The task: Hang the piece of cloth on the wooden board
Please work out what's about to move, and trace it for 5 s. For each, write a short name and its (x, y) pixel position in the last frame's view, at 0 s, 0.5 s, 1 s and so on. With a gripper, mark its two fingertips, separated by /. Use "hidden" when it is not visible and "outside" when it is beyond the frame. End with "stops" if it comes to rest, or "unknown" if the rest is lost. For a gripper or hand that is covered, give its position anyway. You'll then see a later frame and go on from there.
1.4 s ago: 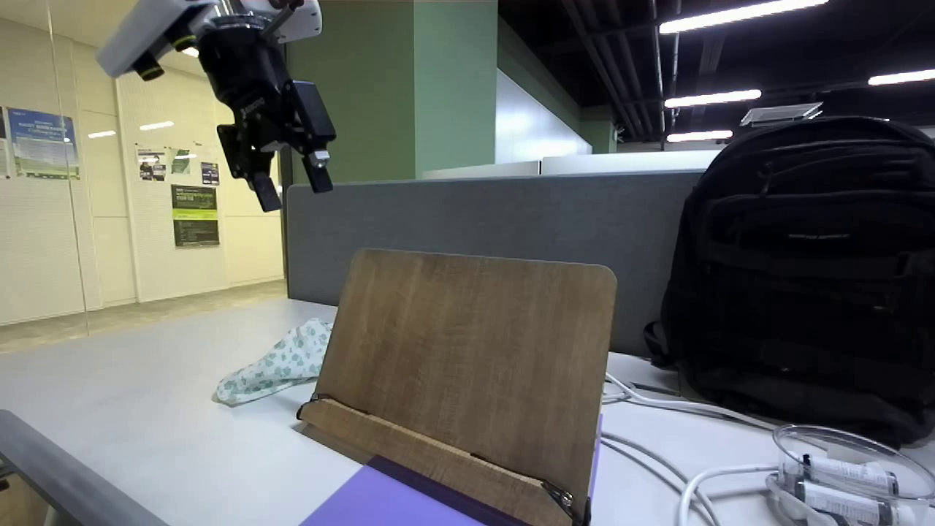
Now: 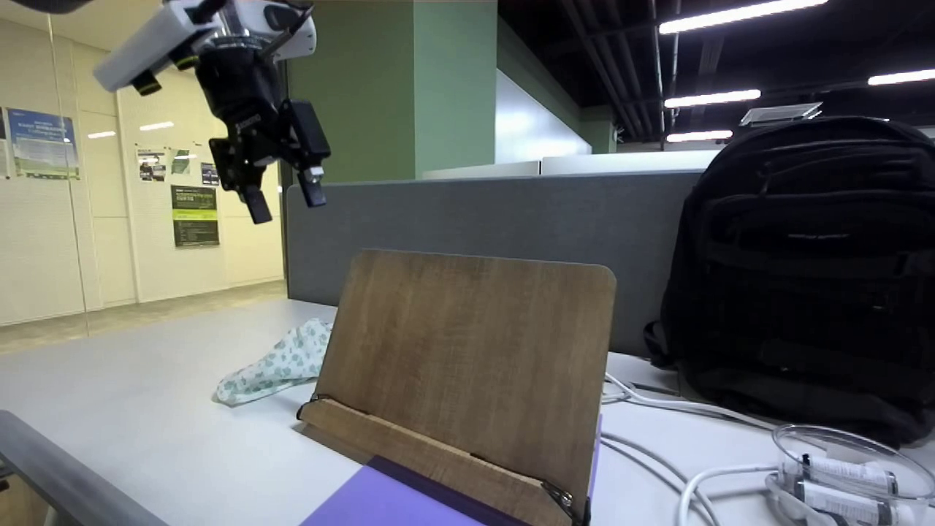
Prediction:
black robot gripper: (263, 221)/(317, 205) (244, 263)/(301, 253) (233, 294)/(290, 288) (235, 318)/(288, 310) (234, 344)/(285, 336) (241, 361)/(279, 355) (254, 374)/(272, 370) (233, 358)/(274, 352) (244, 363)/(286, 358) (258, 371)/(280, 369) (269, 360)/(276, 358)

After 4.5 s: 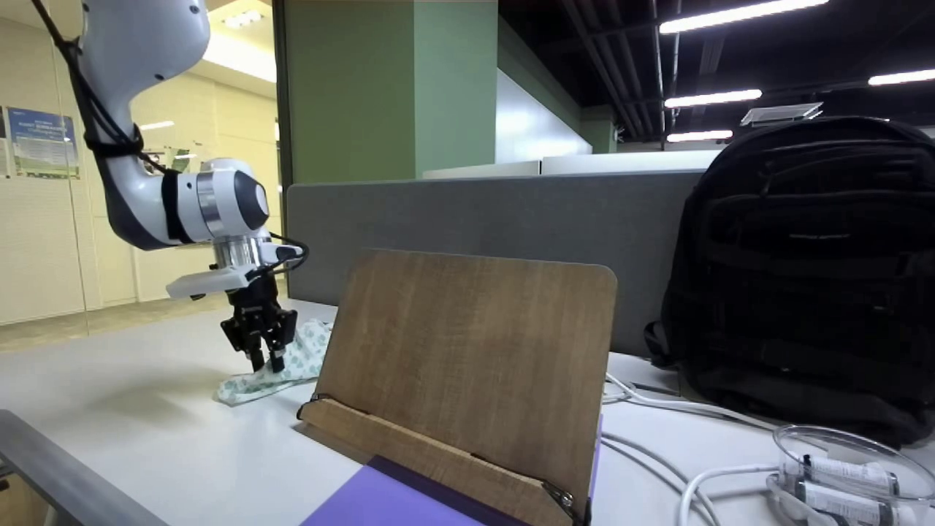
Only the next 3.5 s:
white cloth with green pattern: (292, 361) (292, 360) (311, 301) (332, 238) (368, 214) (405, 193) (404, 221) (404, 237)
black robot gripper: (259, 371)/(279, 370) (270, 359)/(276, 357) (298, 275)/(304, 273) (328, 186)/(334, 184) (363, 155)/(369, 154) (398, 129)/(405, 129) (395, 169)/(402, 169) (399, 193)/(406, 192)

